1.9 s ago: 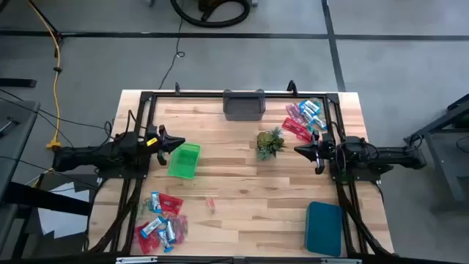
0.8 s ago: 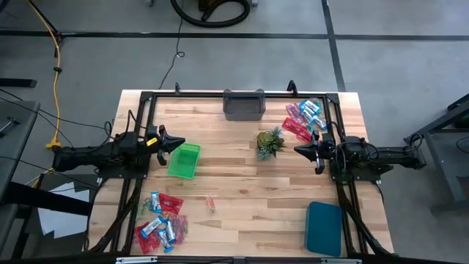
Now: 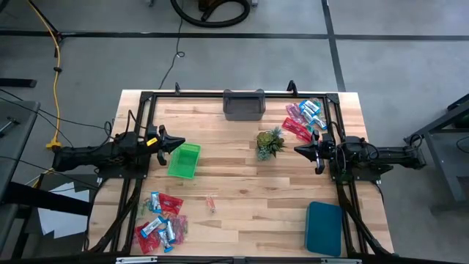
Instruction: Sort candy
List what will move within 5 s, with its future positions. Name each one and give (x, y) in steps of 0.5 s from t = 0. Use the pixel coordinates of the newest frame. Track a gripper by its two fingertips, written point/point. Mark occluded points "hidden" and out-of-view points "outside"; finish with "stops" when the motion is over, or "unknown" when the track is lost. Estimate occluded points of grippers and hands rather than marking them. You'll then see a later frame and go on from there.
red candy packet: (308, 137) (308, 137) (308, 137) (308, 137) (308, 137) (308, 137) (309, 138) (302, 134) (282, 122) (261, 107) (245, 96)
robot's right gripper: (294, 149)/(294, 149) (294, 149)/(294, 149) (294, 148)/(294, 148) (317, 110)/(317, 110) (305, 125)/(312, 123) (308, 138)/(315, 134) (306, 141)/(313, 136) (313, 138)/(314, 137) (303, 122)/(303, 122) (253, 101)/(253, 101) (247, 98)/(248, 98)

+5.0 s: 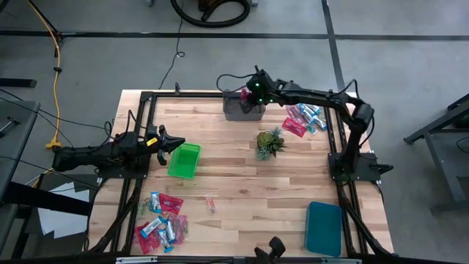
red candy packet: (245, 96) (248, 109) stops
robot's right gripper: (247, 98)/(248, 98) (249, 100)/(256, 94) (244, 137)/(246, 131) (239, 167)/(242, 159) (226, 183)/(230, 174) (208, 201)/(214, 193) (211, 201)/(219, 195) (208, 205)/(216, 199) (221, 195)/(222, 194) (267, 168)/(267, 167) (301, 172)/(301, 172)

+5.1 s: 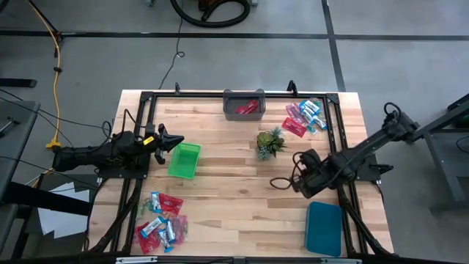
small pink candy in clear wrapper: hidden (320, 216) (321, 227) (321, 233) (321, 239) stops
robot's left gripper: (184, 138)/(184, 138) (184, 138)/(184, 138) (184, 138)/(184, 138) (184, 138)/(184, 138) (184, 138)/(184, 138) (184, 138)/(184, 138) (175, 125)/(175, 125) (188, 150)/(186, 156) (178, 196)/(178, 205) (174, 206)/(171, 216) (173, 203)/(171, 212)
robot's right gripper: (305, 177)/(305, 177) (329, 223)/(329, 223) (330, 235)/(331, 234) (327, 242)/(335, 232) (285, 202)/(291, 192) (274, 170)/(275, 158) (271, 152)/(277, 146) (271, 151)/(277, 144) (284, 161)/(287, 150) stops

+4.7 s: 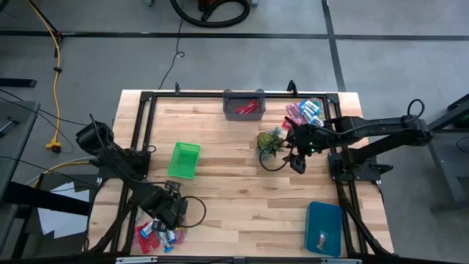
red candy packet: hidden hidden hidden (207, 166) (227, 113) (245, 92) (242, 103) (239, 108) stops
robot's left gripper: (173, 203)/(171, 212) (173, 201)/(171, 209) (175, 208)/(175, 208) (215, 153)/(215, 153) (232, 90)/(232, 90) (247, 90)/(247, 90) (241, 102)/(241, 102) (238, 107)/(238, 107) (238, 105)/(239, 111) (242, 83)/(246, 92) (238, 102)/(241, 111)
robot's right gripper: (284, 159)/(287, 148) (283, 158)/(287, 147) (282, 156)/(287, 146) (281, 154)/(286, 144) (272, 140)/(279, 130) (272, 139)/(279, 131) (272, 138)/(280, 131) (272, 137)/(280, 130) (272, 137)/(280, 130) (273, 132)/(281, 124) (273, 132)/(282, 124)

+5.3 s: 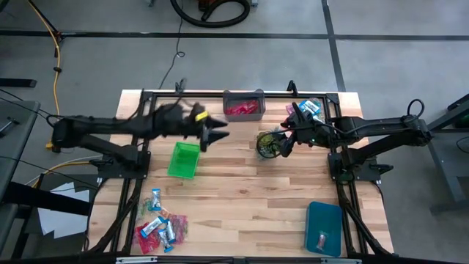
red candy packet: (294, 127) hidden (294, 127) (294, 127) (294, 128) (294, 129) (288, 124) (275, 108) (262, 92) (239, 87) (241, 100)
robot's left gripper: (227, 125)/(228, 133) (219, 131)/(218, 140) (213, 130)/(211, 139) stops
robot's right gripper: (273, 134)/(281, 125) (275, 121)/(285, 117) (291, 116)/(302, 115) (289, 127)/(298, 121) (289, 131)/(297, 126) (291, 135)/(299, 129) (294, 135)/(295, 135) (271, 97)/(272, 97) (254, 89)/(254, 89) (241, 93)/(241, 93) (242, 107)/(242, 107)

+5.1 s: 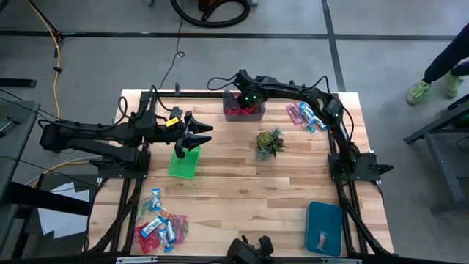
robot's left gripper: (213, 129)/(211, 137) (213, 129)/(211, 137) (213, 129)/(211, 137) (213, 128)/(212, 137) (212, 123)/(212, 133) (212, 121)/(212, 130) (212, 122)/(212, 131) (213, 139)/(211, 147) (182, 198)/(181, 208) (178, 216)/(177, 227) (179, 214)/(178, 221)
robot's right gripper: (241, 107)/(241, 107) (240, 107)/(246, 106) (232, 93)/(241, 88) (241, 110)/(247, 100) (264, 128)/(270, 121) (259, 139)/(260, 128) (258, 138)/(259, 126) (258, 138)/(259, 126) (258, 132)/(261, 120) (259, 135)/(262, 123) (260, 135)/(262, 124)

